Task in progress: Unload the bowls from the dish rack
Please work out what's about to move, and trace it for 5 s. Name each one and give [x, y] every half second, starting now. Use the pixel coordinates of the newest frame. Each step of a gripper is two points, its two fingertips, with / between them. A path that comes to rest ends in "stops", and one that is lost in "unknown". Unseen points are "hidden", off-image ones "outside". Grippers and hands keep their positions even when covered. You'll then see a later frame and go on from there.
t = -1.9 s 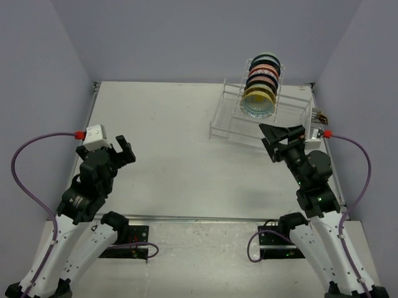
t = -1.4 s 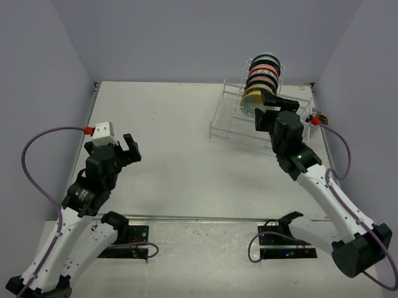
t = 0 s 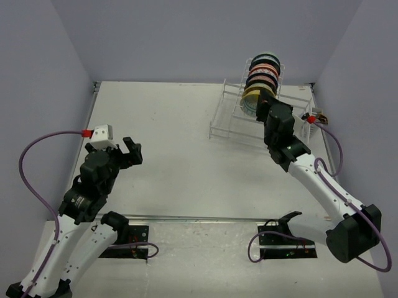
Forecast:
yellow bowl with sun pattern: [257, 102] [259, 100] [261, 97] [260, 96] [256, 92] [240, 97] [219, 137] [200, 172] stops
robot's left gripper: [115, 147]/[139, 144] [115, 147]/[139, 144] [115, 147]/[139, 144] [115, 147]/[139, 144] [115, 147]/[139, 144] [103, 149]/[128, 142] [92, 154]/[116, 144] [89, 156]/[112, 145] [89, 157]/[112, 145] [94, 155]/[118, 144] [112, 150]/[136, 145]
robot's right gripper: [262, 91]/[262, 93] [263, 92]/[262, 93] [266, 90]/[266, 91] [262, 91]/[262, 92] [262, 93]/[262, 93] [227, 79]/[227, 79] [171, 140]/[172, 140] [192, 182]/[192, 181] [196, 188]/[201, 180] [200, 128]/[224, 121] [258, 93]/[261, 113]

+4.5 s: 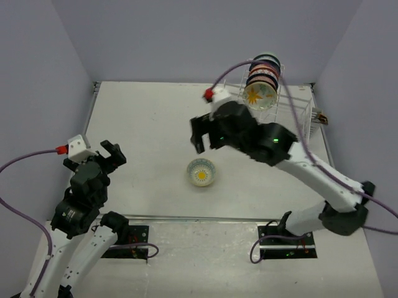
cream bowl with orange flower: [260, 96] [260, 96] [260, 96] [259, 96] [259, 95] [260, 93] [261, 90] [262, 87] [236, 97] hidden hidden
robot's left gripper: [93, 155]/[117, 144] [112, 151]/[136, 145] [115, 149]/[139, 144] [116, 149]/[140, 145] [116, 148]/[140, 144] [116, 148]/[140, 144] [115, 148]/[139, 144] [114, 148]/[138, 143] [116, 133]/[141, 130] [148, 117]/[169, 117] [112, 127]/[136, 118]
robot's right gripper: [192, 139]/[215, 129] [257, 93]/[261, 112] [270, 80]/[265, 98] [268, 80]/[266, 85] [268, 82]/[267, 85] [265, 85]/[265, 86] [268, 83]/[268, 84] [265, 81]/[265, 82] [236, 99]/[237, 98] [205, 141]/[205, 141] [196, 150]/[196, 150]

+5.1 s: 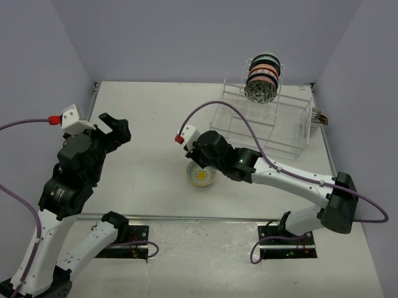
cream bowl with orange flower: hidden [180, 153] [166, 150] [160, 148] stops
pink bowl with black floral interior: [261, 90] [261, 90] [261, 90] [261, 90] [261, 90] [261, 90] [261, 90] [261, 90] [262, 88] [264, 86] [251, 92]
robot's left gripper: [102, 131]/[126, 120] [71, 155]/[92, 138] [63, 168]/[82, 149] [70, 168]/[90, 151] [93, 153]/[117, 143] [113, 149]/[137, 145] [110, 149]/[134, 144] stops
robot's right gripper: [192, 152]/[192, 152] [170, 159]/[170, 159] [149, 159]/[149, 159] [149, 157]/[155, 145] [201, 106]/[224, 102] [259, 84]/[264, 102] [261, 76]/[259, 93] [264, 78]/[263, 84] [265, 80]/[265, 81] [269, 77]/[269, 77] [266, 73]/[266, 73]

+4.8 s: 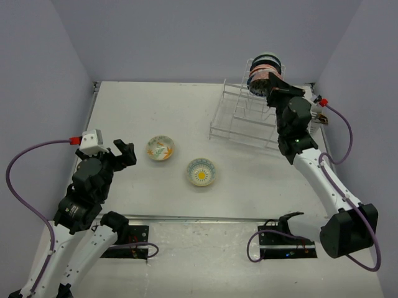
pink bowl with black floral interior: [266, 83] [234, 104] [203, 125] [192, 141] [186, 147] [173, 141] [161, 139] [161, 142] [161, 145] stops
robot's left gripper: [107, 149]/[132, 143] [108, 148]/[132, 143] [133, 115]/[156, 116] [168, 136]/[185, 140] [177, 148]/[177, 148] [160, 141]/[160, 141] [150, 142]/[150, 142] [150, 147]/[150, 147] [144, 148]/[155, 142] [137, 142]/[152, 136] [107, 135]/[132, 133]
robot's right gripper: [271, 74]/[270, 74] [253, 78]/[253, 79] [196, 137]/[196, 136] [192, 171]/[192, 170] [183, 166]/[183, 165] [186, 169]/[195, 144] [215, 163]/[237, 146] [243, 155]/[263, 144] [243, 151]/[263, 140] [250, 109]/[276, 109] [255, 78]/[265, 96]

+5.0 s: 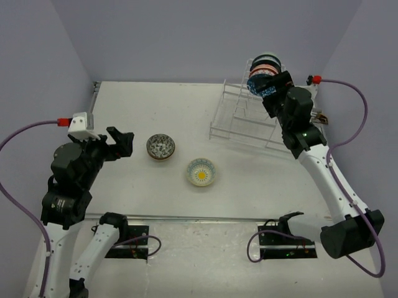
red-patterned bowl with blue interior: [263, 83] [263, 83] [263, 83] [263, 80] [264, 75] [258, 75] [213, 121] [208, 166] [203, 169] stops
robot's left gripper: [107, 135]/[132, 133] [109, 153]/[132, 149] [111, 150]/[134, 147] [111, 150]/[134, 146] [110, 150]/[133, 146] [108, 150]/[132, 146] [94, 158]/[116, 147] [89, 161]/[111, 148] stops
robot's right gripper: [255, 78]/[265, 96] [266, 68]/[266, 86] [266, 71]/[266, 72] [266, 72]/[265, 73] [267, 67]/[266, 68] [257, 70]/[257, 70] [200, 125]/[200, 125] [200, 174]/[200, 174] [196, 177]/[197, 176] stops

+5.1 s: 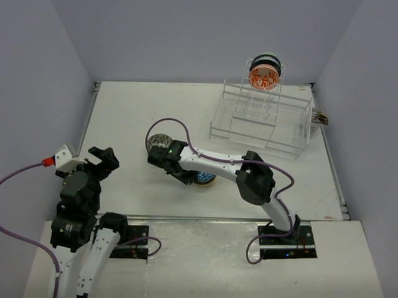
orange and white bowl: [264, 77] [264, 77] [264, 77] [264, 77] [264, 77] [264, 77] [264, 76] [263, 71] [263, 65] [239, 97] [208, 143]
robot's left gripper: [88, 161]/[110, 148] [88, 161]/[109, 148] [89, 160]/[110, 148] [99, 155]/[122, 145] [99, 153]/[121, 144] [101, 153]/[123, 144] [102, 153]/[125, 145] [102, 153]/[125, 145] [102, 153]/[125, 145] [102, 153]/[124, 145] [98, 154]/[121, 145]
robot's right gripper: [196, 179]/[197, 178] [194, 182]/[199, 174] [183, 146]/[199, 134] [256, 79]/[259, 98] [267, 59]/[264, 73] [266, 62]/[264, 70] [267, 64]/[267, 66] [266, 66]/[266, 67] [267, 58]/[267, 59] [244, 73]/[245, 74] [197, 153]/[198, 153]

